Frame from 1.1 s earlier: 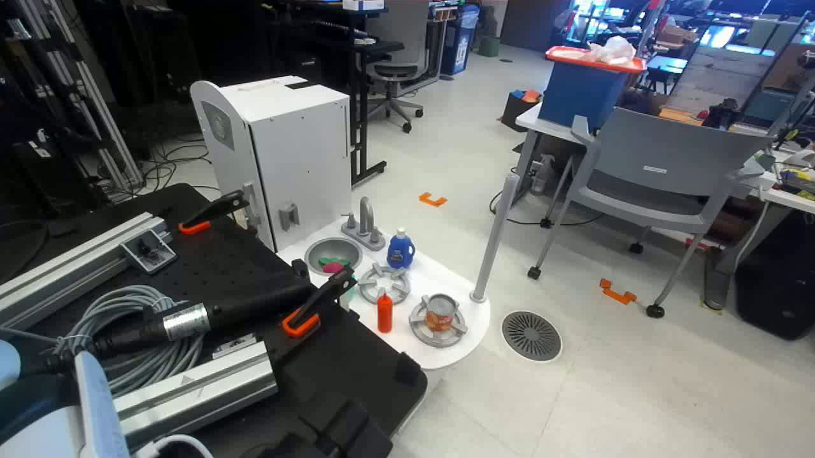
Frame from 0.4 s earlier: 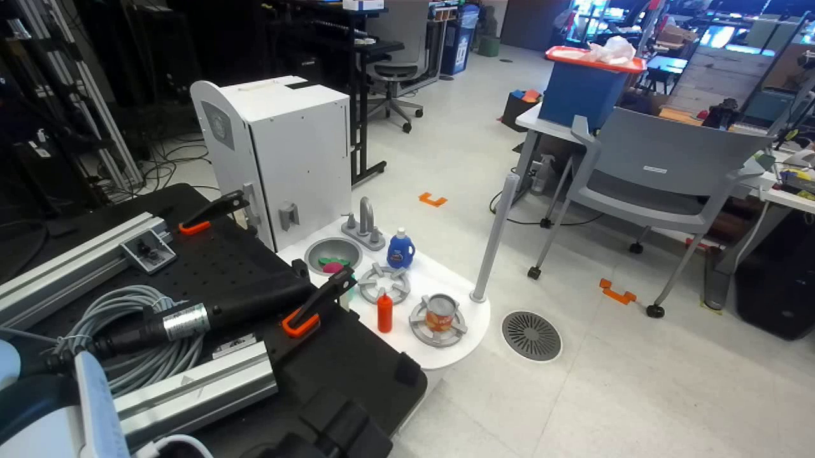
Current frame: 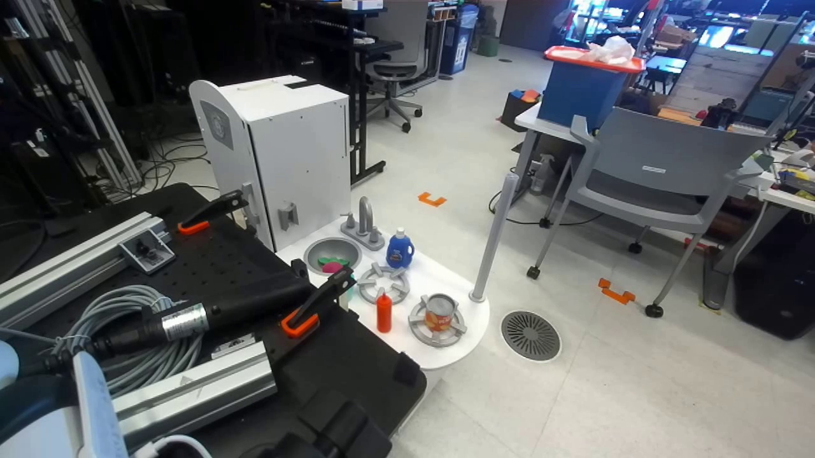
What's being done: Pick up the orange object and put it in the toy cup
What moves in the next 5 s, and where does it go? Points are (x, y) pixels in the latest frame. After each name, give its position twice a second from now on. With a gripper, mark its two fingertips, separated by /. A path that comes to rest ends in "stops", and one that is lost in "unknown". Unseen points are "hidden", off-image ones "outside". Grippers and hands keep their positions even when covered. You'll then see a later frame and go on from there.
orange toy bottle: (382, 313) (382, 313) (382, 313) (382, 313) (382, 313) (382, 313) (382, 313) (381, 312) (380, 311) (378, 310) (366, 280)
gripper: outside (381, 128)/(332, 115) (393, 235)/(357, 216) (410, 279)/(380, 261) (393, 291)/(366, 272) (390, 291)/(364, 272) (400, 297)/(375, 278) (392, 316)/(367, 296) (383, 319)/(365, 304) (380, 316)/(369, 308) (370, 288)/(360, 281)

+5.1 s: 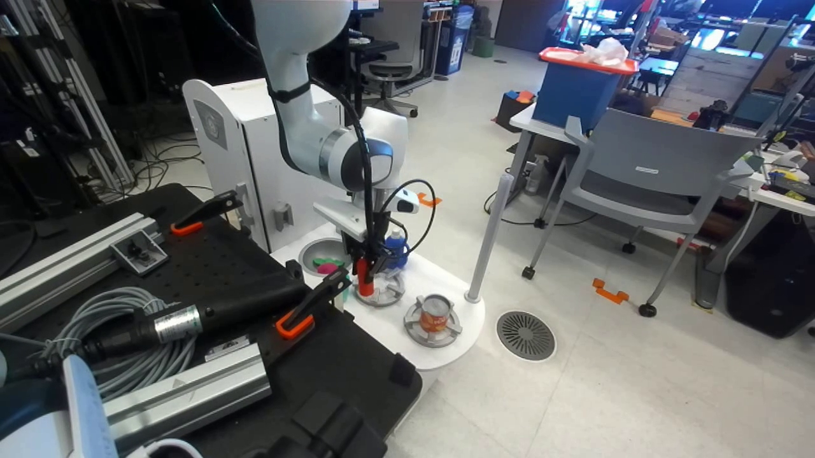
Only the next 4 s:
orange toy bottle: (364, 276) (347, 264) (333, 254) (335, 263) (337, 268) (337, 271) hidden hidden hidden
gripper: (368, 282)/(357, 274) (346, 256)/(335, 249) (338, 261)/(326, 254) (342, 269)/(331, 262) (342, 270)/(331, 263) (345, 278)/(334, 271) (348, 283)/(331, 273) (353, 282)/(326, 266) (356, 267)/(327, 251)

